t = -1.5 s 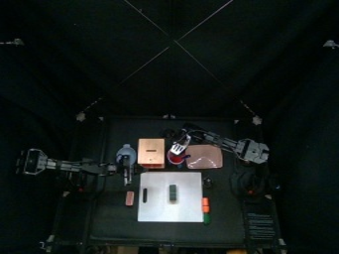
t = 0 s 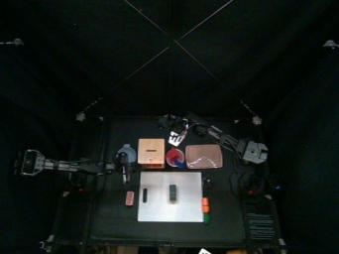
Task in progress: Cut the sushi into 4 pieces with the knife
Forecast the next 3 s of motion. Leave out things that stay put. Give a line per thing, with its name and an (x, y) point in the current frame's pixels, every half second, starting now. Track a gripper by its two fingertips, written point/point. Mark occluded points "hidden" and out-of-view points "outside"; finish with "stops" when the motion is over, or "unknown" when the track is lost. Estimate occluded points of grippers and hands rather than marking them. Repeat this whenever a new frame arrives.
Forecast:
red plastic knife: (174, 149) (172, 150) (169, 152) (167, 154) (167, 160) (168, 166) (168, 170)
left gripper: (145, 168)/(144, 170) (144, 165)/(143, 167) (144, 162)/(143, 164) (144, 160)/(143, 162) (150, 162)/(148, 167) (156, 163)/(154, 171) (160, 164)/(158, 174)
right gripper: (173, 144)/(176, 145) (175, 147)/(177, 148) (178, 149)/(178, 152) (180, 153)/(179, 155) (180, 159)/(180, 161) (181, 165)/(181, 167) (182, 169)/(182, 171)

